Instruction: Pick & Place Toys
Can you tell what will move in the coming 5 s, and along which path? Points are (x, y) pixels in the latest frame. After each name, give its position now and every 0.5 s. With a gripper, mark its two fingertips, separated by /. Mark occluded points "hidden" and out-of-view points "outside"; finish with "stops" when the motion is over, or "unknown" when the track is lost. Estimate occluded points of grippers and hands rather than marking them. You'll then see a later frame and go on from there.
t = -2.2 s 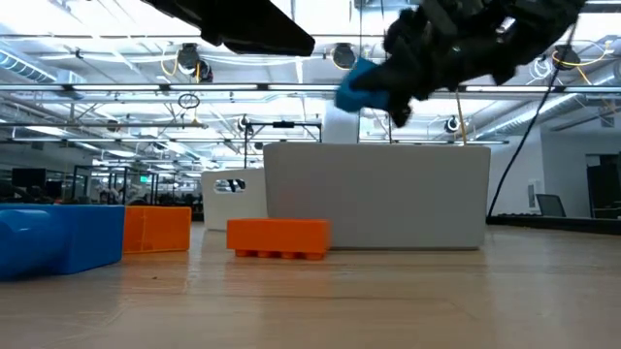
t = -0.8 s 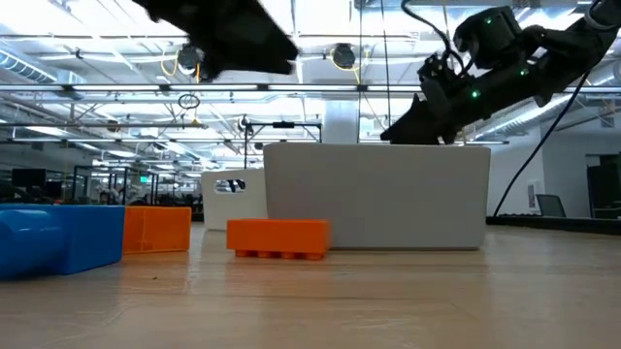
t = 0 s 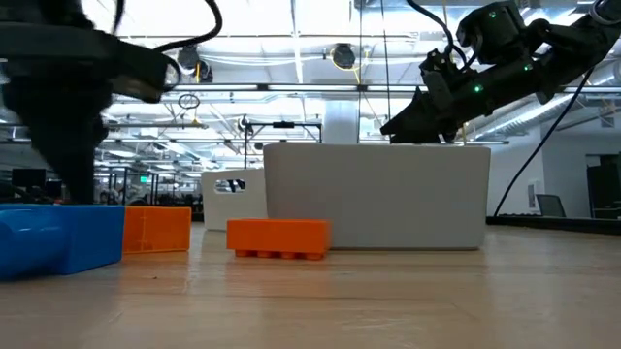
dark blue block: hidden hidden hidden hidden hidden (172, 156) (295, 117) (332, 101) (335, 97) (334, 94) (374, 114)
robot's left gripper: (88, 206)/(82, 198) (88, 200)/(51, 209) (74, 230)/(39, 243) (89, 238)/(63, 249) (86, 241)/(73, 246) (155, 172)/(152, 172) (302, 126)/(306, 122) (338, 114)/(343, 108) (339, 109)/(344, 103) (339, 110)/(350, 93) (328, 77)/(339, 45)
robot's right gripper: (387, 128)/(395, 139) (387, 128)/(395, 138) (386, 128)/(395, 139) (386, 125)/(393, 137) (386, 125)/(393, 137) (384, 121)/(392, 134) (384, 64)/(378, 88) (364, 90)/(354, 115) (348, 72)/(333, 101) (342, 85)/(339, 90) (378, 113)/(378, 115)

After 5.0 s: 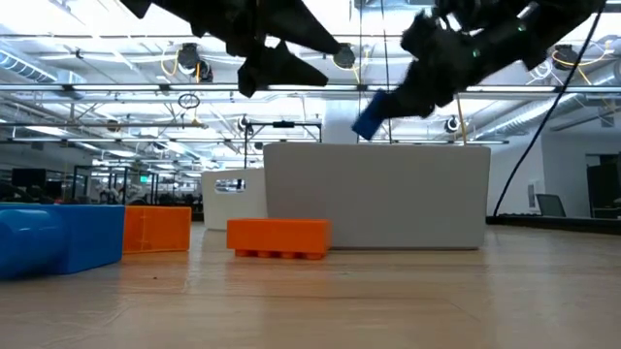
small green block: hidden hidden hidden hidden hidden hidden hidden hidden (337, 3) (349, 4) (355, 19)
robot's left gripper: (328, 77)/(339, 45) (328, 82)/(340, 51) (325, 87)/(337, 58) (168, 141)/(190, 128) (97, 214)/(132, 215) (109, 237)/(144, 241) (120, 234)/(138, 236) (273, 111)/(287, 99) outside (370, 6)/outside (366, 9)/outside
robot's right gripper: (378, 113)/(378, 115) (395, 162)/(399, 162) (391, 161)/(399, 162) (390, 145)/(399, 148) (387, 143)/(396, 147) (387, 143)/(396, 147) (387, 143)/(396, 147) (375, 116)/(380, 122) (372, 4)/outside (350, 1)/outside (350, 7)/(351, 4)

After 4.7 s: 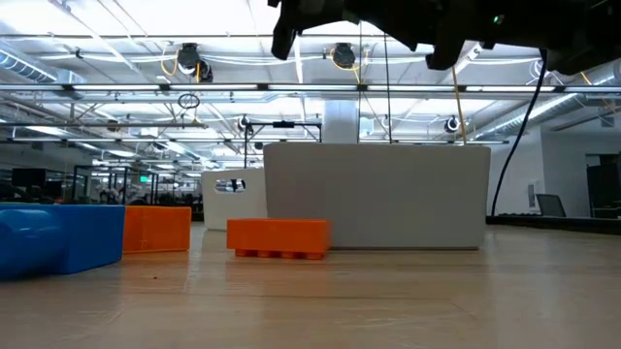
small green block: (351, 7) (358, 27) hidden hidden hidden hidden hidden hidden hidden hidden hidden
robot's left gripper: (370, 6)/outside (339, 5)/outside (283, 73)/(300, 57) (280, 103)/(298, 90) (217, 113)/(236, 104) (25, 149)/(62, 144) outside outside/(23, 238) (9, 225)/(39, 229) (203, 111)/(204, 111) (168, 153)/(184, 145)
robot's right gripper: (350, 3)/outside (348, 26)/(349, 23) (393, 111)/(392, 111) (433, 152)/(433, 153) (429, 148)/(430, 151) (427, 146)/(429, 150) (425, 143)/(428, 149) (425, 143)/(428, 149) (423, 141)/(426, 147) (407, 119)/(411, 128) (410, 114)/(409, 122)

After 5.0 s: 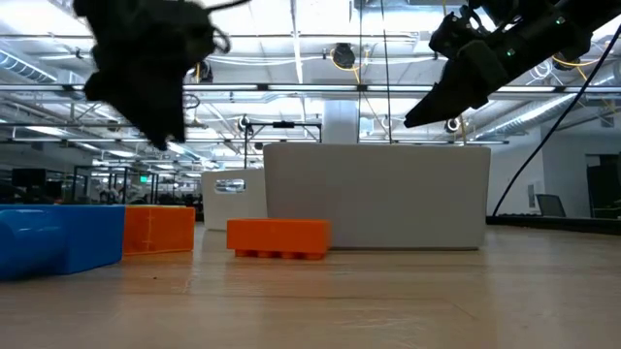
green block: hidden hidden (163, 212) (187, 184) (246, 115) (310, 42) (330, 33) (352, 67) (376, 109) hidden hidden
robot's left gripper: (168, 153)/(184, 145) (147, 219)/(162, 211) (142, 238)/(145, 240) (148, 244)/(148, 247) (225, 158)/(228, 154) (322, 53)/(328, 42) (334, 55)/(341, 43) (330, 62)/(344, 39) (302, 108)/(327, 75) (306, 104)/(333, 65) (233, 155)/(237, 99)
robot's right gripper: (410, 114)/(409, 122) (409, 112)/(408, 120) (409, 112)/(408, 120) (408, 112)/(408, 120) (393, 86)/(390, 102) (355, 22)/(341, 48) outside/(317, 23) (326, 15)/(321, 25) (370, 103)/(371, 105) (382, 161)/(390, 166) (379, 115)/(386, 129)

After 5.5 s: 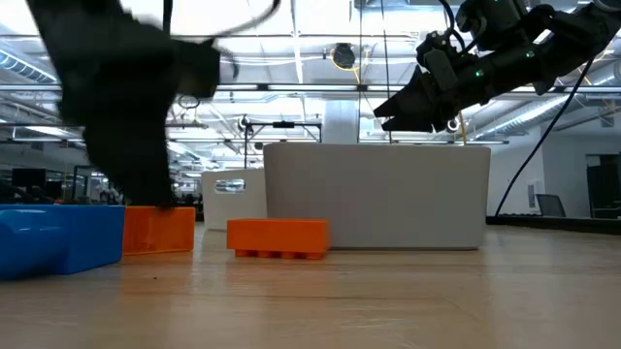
orange block with round peg: (150, 231) (128, 228) (175, 149) (282, 33) (313, 5) (315, 3) (314, 2) (312, 1) (311, 0) hidden (66, 167)
large blue block with round peg: (56, 240) (22, 242) (6, 243) stops
robot's left gripper: (158, 223)/(168, 211) (121, 269)/(131, 278) (183, 175)/(189, 165) (319, 26)/outside outside outside outside outside outside outside outside
robot's right gripper: (380, 111)/(386, 126) (380, 111)/(386, 125) (379, 110)/(386, 125) (386, 58)/(374, 73) (355, 9)/outside outside outside outside (329, 17)/(337, 11) (330, 20)/(333, 15) (328, 44)/(335, 32)

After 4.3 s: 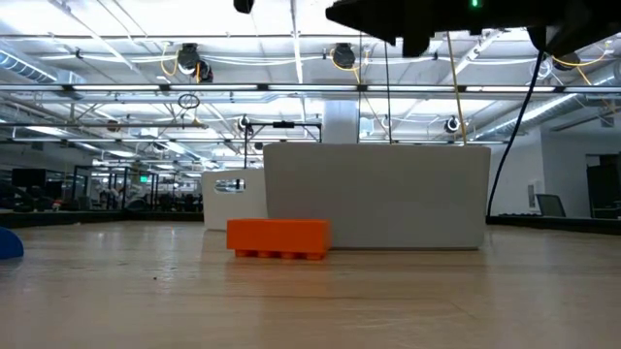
orange block with round peg: hidden (66, 167) (83, 200) (95, 222) (104, 222) (120, 223) (125, 223) (128, 223) (134, 223) (206, 119) (216, 62)
robot's left gripper: outside outside (199, 97)/(204, 66) (104, 164)/(107, 163) (93, 204)/(101, 210) (104, 209)/(109, 207) (114, 221)/(120, 220) (115, 246)/(121, 252) (121, 238)/(129, 240) (197, 147)/(206, 133) (240, 31)/outside
robot's right gripper: (334, 14)/(339, 11) (327, 14)/(338, 2) (328, 47)/(335, 34) (328, 47)/(335, 35) (328, 48)/(335, 36) (329, 50)/(335, 38) (328, 53)/(334, 42) (328, 54)/(334, 42) (327, 54)/(334, 43) (326, 52)/(331, 46) (314, 13)/(311, 10)

